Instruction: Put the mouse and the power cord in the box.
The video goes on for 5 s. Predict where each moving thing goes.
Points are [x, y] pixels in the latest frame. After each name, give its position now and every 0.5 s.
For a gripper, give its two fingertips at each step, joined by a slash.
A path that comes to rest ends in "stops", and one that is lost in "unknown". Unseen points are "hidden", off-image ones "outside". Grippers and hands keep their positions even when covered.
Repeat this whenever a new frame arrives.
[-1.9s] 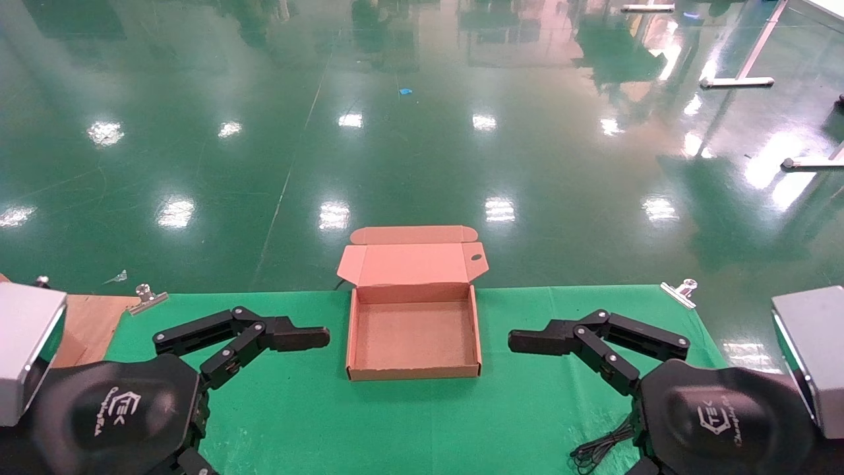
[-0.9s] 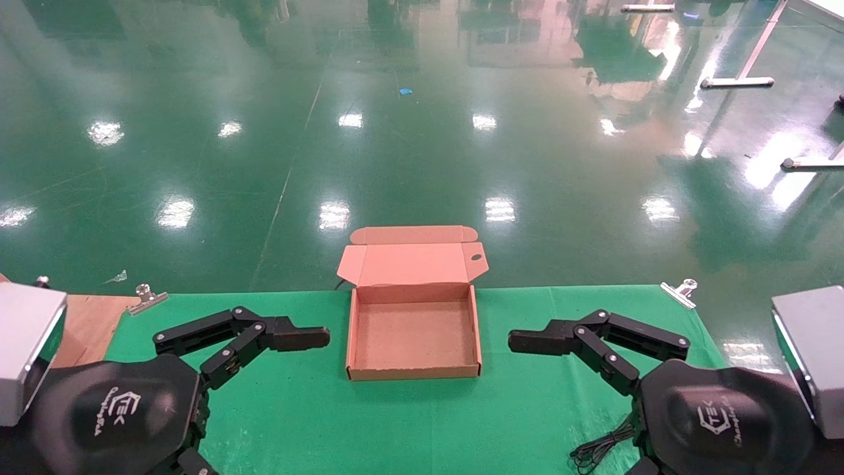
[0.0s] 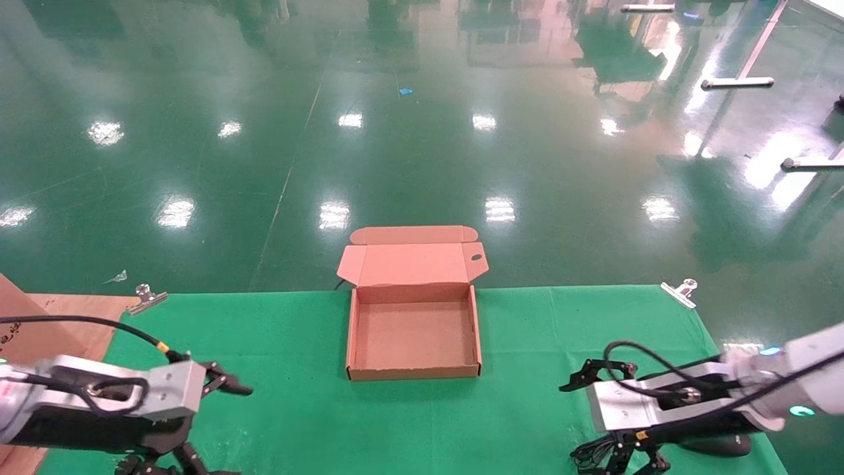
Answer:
black wired mouse: [712, 435] [712, 435] [712, 435] [712, 435] [712, 435] [712, 435] [712, 435] [712, 435] [701, 437] [690, 438] [577, 356]
bundled black power cord: hidden [199, 474] [199, 474] [199, 474] [199, 474] [199, 474] [199, 474] [199, 474] [205, 468] [211, 463] [260, 353]
robot's left gripper: [241, 458]/[251, 393] [185, 469]/[202, 411] outside/[190, 437] outside/[195, 452] outside/[200, 444] outside/[192, 449] outside/[194, 451] outside/[196, 462] outside [203, 468]/[206, 454] [251, 373]/[254, 361]
robot's right gripper: [583, 466]/[566, 402] [611, 436]/[586, 385] [617, 443]/[593, 392] [624, 469]/[598, 415] outside/[597, 423] [620, 461]/[597, 409] [623, 461]/[601, 410] [617, 458]/[600, 418] [608, 447]/[601, 430] [592, 430]/[590, 424] [551, 359]/[548, 353]

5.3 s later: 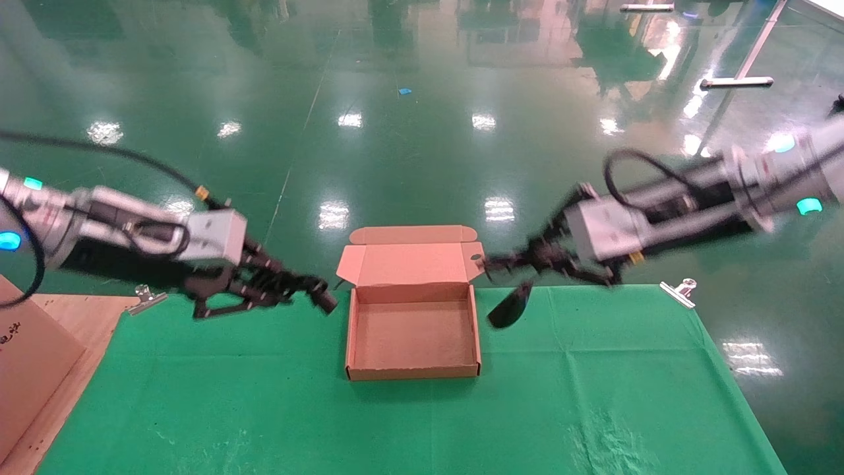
black wired mouse: [509, 306] [503, 286] [483, 282] [477, 300] [494, 312] [489, 336] [478, 345] [445, 346] [406, 347] [413, 341] [414, 348]
bundled black power cord: [290, 286] [333, 229] [363, 249] [405, 264] [419, 277] [441, 316] [443, 326] [448, 330] [456, 335] [454, 336] [449, 333]
robot's left gripper: [284, 303]/[286, 290] [323, 244]/[325, 232] [346, 260]/[348, 249] [398, 262]/[398, 252] [414, 281]/[414, 270] [416, 287]/[415, 265] [394, 270]/[387, 232] [336, 242]/[322, 193] [302, 239]/[284, 190] stops
robot's right gripper: [520, 295]/[518, 288] [472, 254]/[471, 248] [474, 242]/[473, 236] [488, 261]/[487, 255] [495, 276]/[494, 270] [487, 289]/[486, 283] [457, 302]/[455, 296] [420, 271]/[418, 265] [404, 297]/[402, 292] [410, 307]/[408, 301] [409, 317]/[405, 301]

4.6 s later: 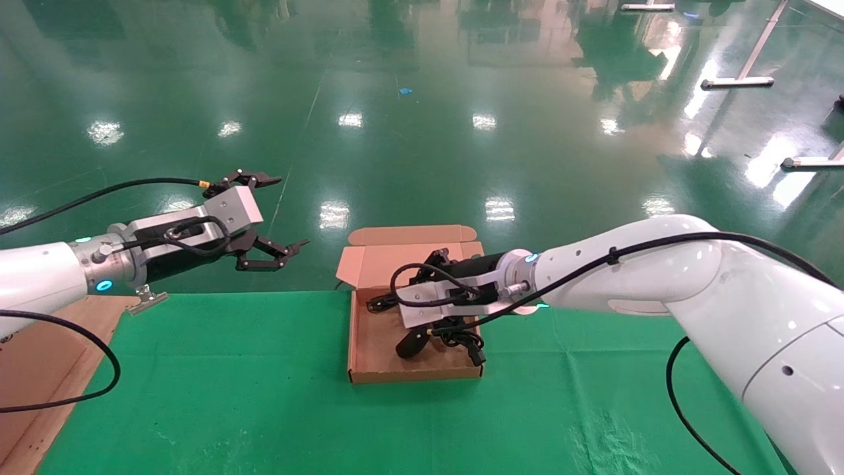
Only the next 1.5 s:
robot's left gripper: [299, 238]/[280, 189] [309, 239]/[287, 189] [327, 245]/[301, 192] [334, 270]/[308, 209]
robot's right gripper: [411, 307]/[409, 300] [407, 324]/[404, 304] [401, 359]/[406, 312] [416, 378]/[431, 313]

